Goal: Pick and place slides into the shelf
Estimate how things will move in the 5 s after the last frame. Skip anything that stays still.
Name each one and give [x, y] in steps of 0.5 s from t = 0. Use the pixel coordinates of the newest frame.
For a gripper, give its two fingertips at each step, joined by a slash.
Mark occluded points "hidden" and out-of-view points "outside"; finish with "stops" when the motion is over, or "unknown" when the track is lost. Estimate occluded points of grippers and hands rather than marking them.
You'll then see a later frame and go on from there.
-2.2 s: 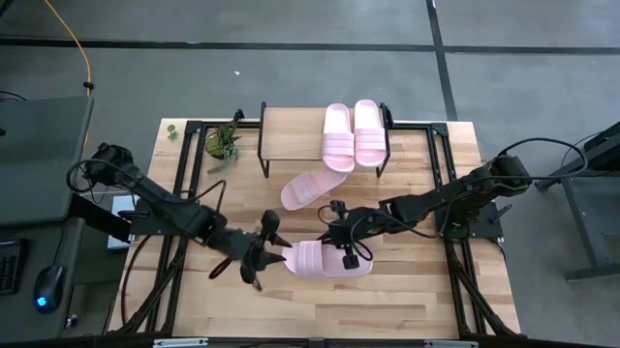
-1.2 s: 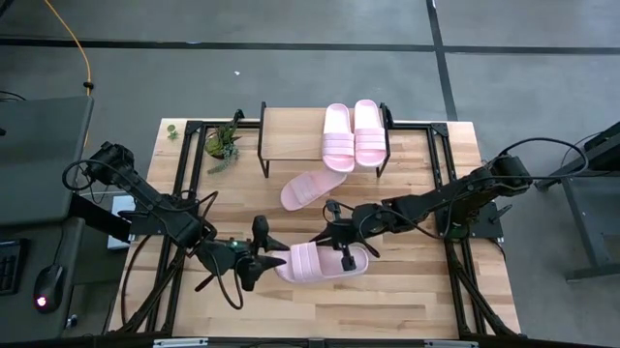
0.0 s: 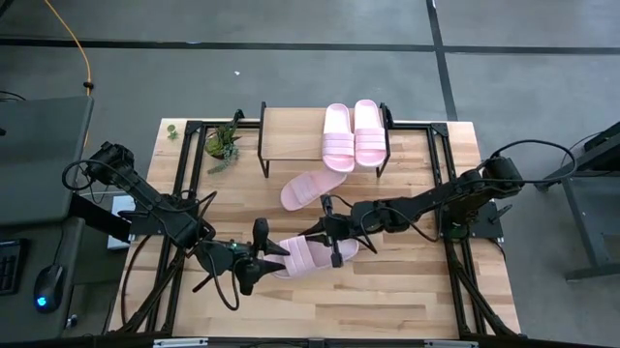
pink slide sandal: [312, 255] [311, 251] [311, 247] [312, 246] [312, 246] [313, 246] [313, 246] [313, 243] [308, 231] [301, 212] [293, 182]
robot's left gripper: [290, 255]/[286, 266] [290, 250]/[287, 261] [292, 244]/[290, 254] [292, 238]/[291, 248] [293, 238]/[293, 248] [293, 243]/[293, 247] [293, 245]/[293, 246] [292, 241]/[292, 242] [289, 234]/[289, 234] [284, 220]/[284, 221] [278, 196]/[278, 197]
robot's right gripper: [298, 238]/[298, 238] [297, 235]/[297, 235] [296, 232]/[296, 232] [297, 230]/[297, 230] [297, 229]/[297, 229] [297, 229]/[297, 229] [297, 229]/[297, 229] [297, 229]/[297, 224] [303, 218]/[305, 210] [323, 203]/[326, 195] [328, 199]/[331, 191]

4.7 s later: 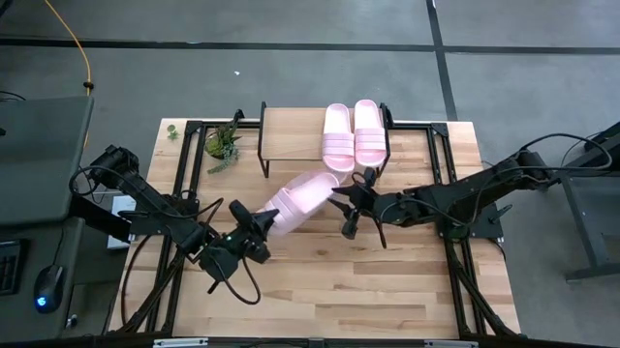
pink slide sandal: [298, 204] [290, 168] [286, 141] [295, 134] [299, 130] [299, 130] [295, 124] [300, 129] [304, 133] stops
robot's left gripper: [279, 211]/[279, 212] [275, 179]/[275, 180] [272, 154]/[272, 154] [286, 146]/[286, 146] [287, 139]/[287, 139] [295, 142]/[295, 143] [294, 136]/[294, 136] [300, 144]/[300, 144] stops

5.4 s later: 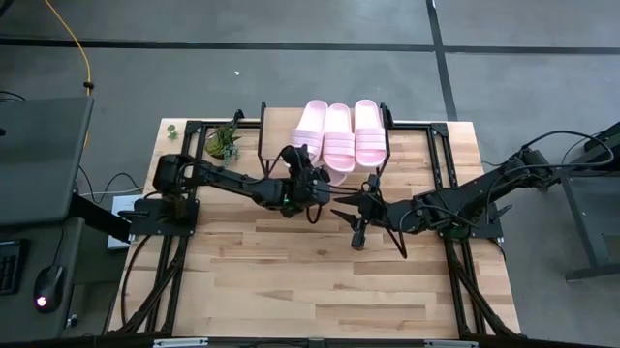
robot's left gripper: [306, 145]/[306, 146] [311, 145]/[311, 145] [313, 148]/[313, 148] [313, 148]/[313, 148] [312, 147]/[312, 147] [315, 149]/[315, 150] [319, 151]/[321, 155] [318, 149]/[321, 156] [317, 150]/[320, 157] [320, 147]/[324, 155] [322, 152]/[326, 160]

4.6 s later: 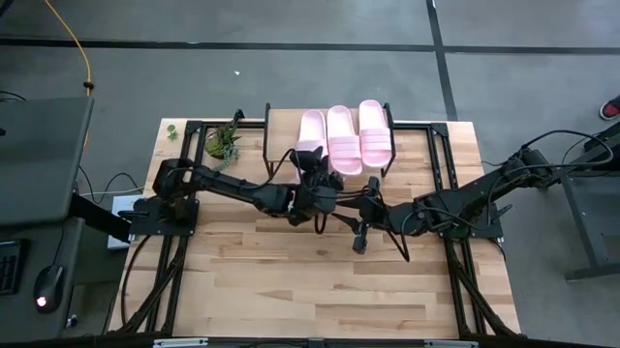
robot's left gripper: [322, 148]/[326, 155] [321, 153]/[325, 160] [320, 161]/[323, 168] [298, 160]/[302, 168] [283, 160]/[288, 169] [278, 173]/[282, 182] [263, 160]/[269, 168] [235, 131]/[244, 140] [221, 123]/[231, 132] stops
robot's right gripper: [331, 212]/[333, 203] [331, 212]/[334, 203] [331, 212]/[334, 203] [332, 204]/[336, 195] [334, 165]/[336, 158] [341, 141]/[343, 136] [328, 133]/[330, 129] [321, 131]/[323, 127] [320, 140]/[321, 136] stops

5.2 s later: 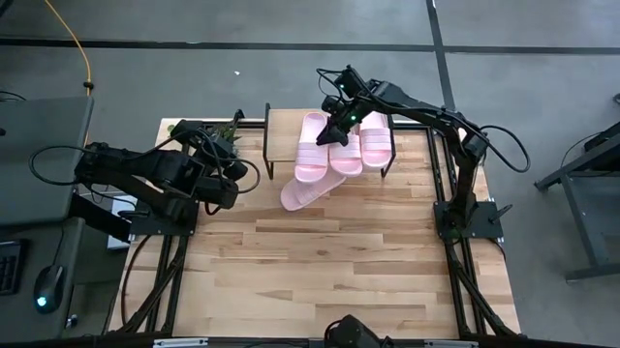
pink slide sandal: [312, 148] [312, 148] [307, 141] [302, 133] [288, 117] [274, 101] [260, 85] [260, 78] [260, 80] [262, 77] [265, 82]
robot's left gripper: [221, 124]/[232, 132] [221, 124]/[232, 132] [221, 124]/[232, 133] [221, 124]/[232, 133] [221, 124]/[232, 133] [221, 126]/[230, 135] [219, 126]/[230, 133] [229, 127]/[236, 134] [245, 129]/[246, 134] [263, 132]/[263, 137] [265, 130]/[268, 139]
robot's right gripper: [317, 145]/[317, 142] [315, 152]/[315, 148] [312, 151]/[312, 150] [301, 139]/[301, 139] [286, 124]/[286, 124] [271, 107]/[271, 107] [266, 91]/[266, 91] [271, 79]/[271, 79] stops

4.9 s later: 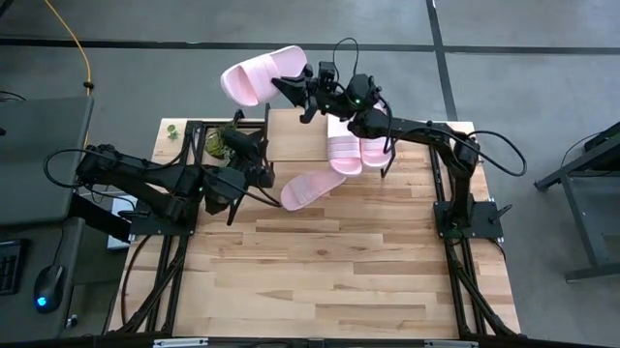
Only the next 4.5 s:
pink slide sandal: [263, 74] [278, 111] [295, 149] [302, 200] [304, 245] [299, 270] [298, 282] [294, 283] stops
robot's left gripper: [265, 130]/[267, 139] [258, 126]/[264, 136] [246, 131]/[253, 144] [251, 157]/[253, 170] [259, 190]/[256, 203] [267, 209]/[260, 223] [269, 222]/[261, 235] [270, 226]/[262, 239] [275, 223]/[268, 237] [276, 236]/[267, 249]
robot's right gripper: [273, 79]/[273, 78] [282, 105]/[282, 105] [303, 145]/[303, 145] [312, 194]/[312, 194] [324, 242]/[324, 242] [324, 271]/[324, 271] [323, 278]/[323, 278] [319, 282]/[319, 282] stops

